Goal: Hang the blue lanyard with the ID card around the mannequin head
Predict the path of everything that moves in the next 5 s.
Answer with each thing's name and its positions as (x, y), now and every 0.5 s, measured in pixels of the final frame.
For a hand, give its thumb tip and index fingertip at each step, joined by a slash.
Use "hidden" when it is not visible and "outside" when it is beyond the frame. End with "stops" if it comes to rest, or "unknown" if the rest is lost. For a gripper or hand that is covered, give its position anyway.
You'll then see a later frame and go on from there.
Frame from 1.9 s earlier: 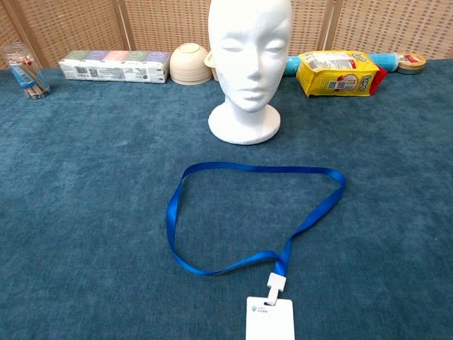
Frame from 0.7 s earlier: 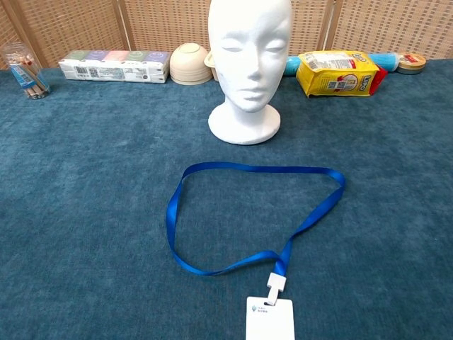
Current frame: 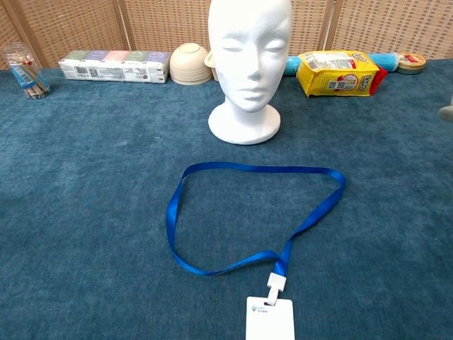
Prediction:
right robot hand: (440, 113)/(452, 106) (389, 145)/(408, 139) (369, 158)/(386, 150) (346, 166)/(362, 159) (332, 171)/(348, 162) (326, 170)/(345, 161) (321, 171)/(341, 162) (319, 174)/(339, 165) (327, 172)/(340, 167) (328, 171)/(339, 168) (328, 169)/(336, 168)

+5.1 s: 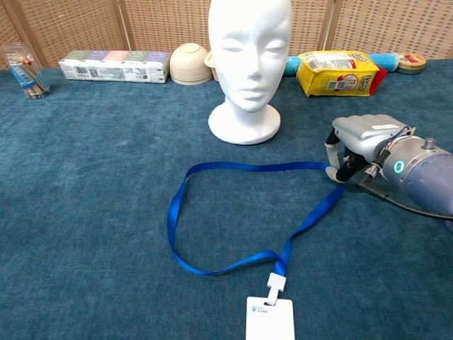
left robot hand: outside outside outside (84, 104)/(62, 114) (133, 128)/(107, 128) (149, 154)/(134, 138) (164, 162)/(154, 147) (184, 166)/(171, 153) (198, 173)/(184, 159) (202, 175)/(187, 161) (202, 178)/(188, 167)
right robot hand: (328, 169)/(335, 168) (323, 167)/(331, 167) (319, 170)/(326, 170) (316, 172)/(323, 172) (315, 174)/(322, 174) (316, 177)/(323, 176) (317, 178)/(325, 177) (320, 177)/(327, 177) (323, 178)/(330, 177) (325, 178)/(333, 177) (327, 177)/(334, 176)

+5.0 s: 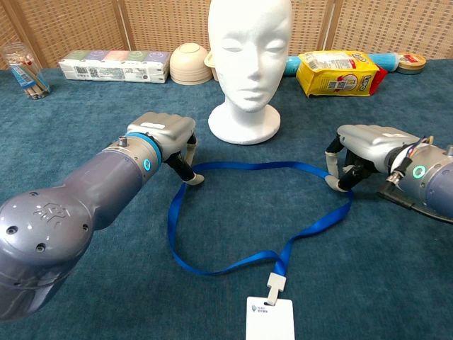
blue lanyard with ID card: (262, 248) (262, 248) (262, 248) (263, 246) (262, 244) (261, 239) (257, 231) (250, 218) (248, 194) (246, 113) (246, 95)
left robot hand: (202, 178)/(188, 167) (202, 178)/(185, 167) (202, 178)/(185, 167) (193, 160)/(182, 158) (185, 156)/(175, 154) (167, 141)/(156, 140) (158, 124)/(146, 124) (151, 101)/(138, 102) (137, 52)/(123, 54) (115, 0)/(101, 0) outside
right robot hand: (327, 177)/(334, 176) (327, 177)/(334, 176) (327, 176)/(335, 176) (326, 176)/(333, 175) (325, 174)/(332, 174) (323, 170)/(330, 168) (324, 155)/(331, 153) (321, 128)/(328, 125) (326, 76)/(333, 72) (338, 3)/(345, 0) outside

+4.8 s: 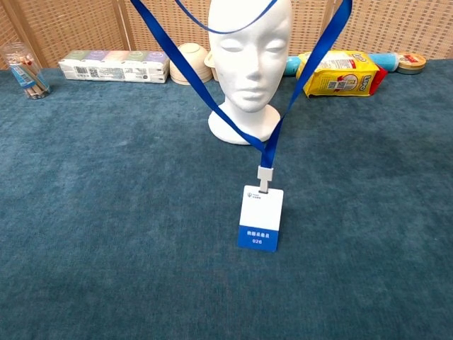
blue lanyard with ID card: (248, 103) (243, 83) (242, 68) (248, 64) (249, 65) (249, 67) (249, 68) (250, 68) (248, 68) (247, 69) (256, 79)

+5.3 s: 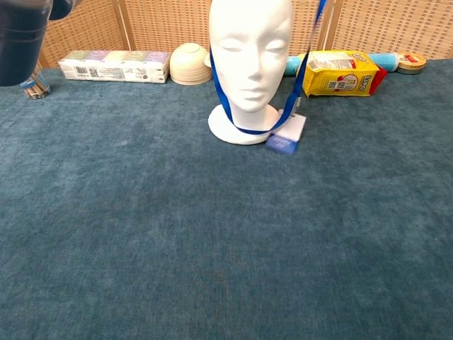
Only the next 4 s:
blue lanyard with ID card: (272, 92) (278, 89) (260, 118) stops

